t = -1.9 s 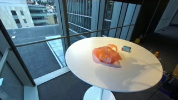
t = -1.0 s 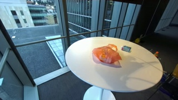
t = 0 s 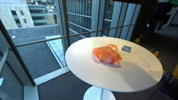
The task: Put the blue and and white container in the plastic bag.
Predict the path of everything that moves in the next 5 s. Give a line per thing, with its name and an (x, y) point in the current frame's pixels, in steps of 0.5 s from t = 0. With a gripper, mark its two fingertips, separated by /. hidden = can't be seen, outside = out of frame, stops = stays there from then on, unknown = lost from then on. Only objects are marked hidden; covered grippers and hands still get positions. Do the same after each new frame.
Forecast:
blue and white container: (126, 49) (126, 49) (126, 49) (126, 49) (126, 49) (126, 49) (126, 49) (126, 49) (126, 48) (124, 44) (121, 44)
gripper: (158, 31)/(148, 31) (156, 32)/(146, 32) (151, 34)/(143, 34) (145, 39)/(138, 40) (139, 42)/(133, 43) (135, 43)/(129, 44) (132, 44)/(127, 46) (130, 46)/(125, 49) (128, 47)/(125, 49) (126, 42)/(123, 44) (123, 42)/(119, 44)

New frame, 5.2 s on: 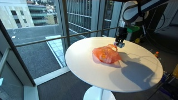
blue and white container: (119, 44) (118, 47) (118, 49) (118, 48) (118, 49) (117, 51) (113, 51) (108, 51) (106, 51) stops
orange plastic bag: (107, 54) (107, 54) (107, 54) (107, 54) (107, 54) (107, 54) (105, 54) (103, 54) stops
gripper: (121, 44)/(118, 45) (120, 46)/(117, 48) (120, 49)/(116, 50) (121, 48)/(117, 49) (121, 48)/(117, 49) (119, 50)/(115, 52) (115, 51)/(111, 53) (110, 51)/(107, 53) (110, 49)/(105, 52) (112, 45)/(107, 48) (117, 42)/(111, 43)

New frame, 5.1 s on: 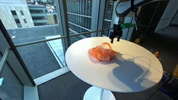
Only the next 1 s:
gripper: (118, 41)/(112, 43) (127, 36)/(120, 37) (133, 33)/(126, 34)

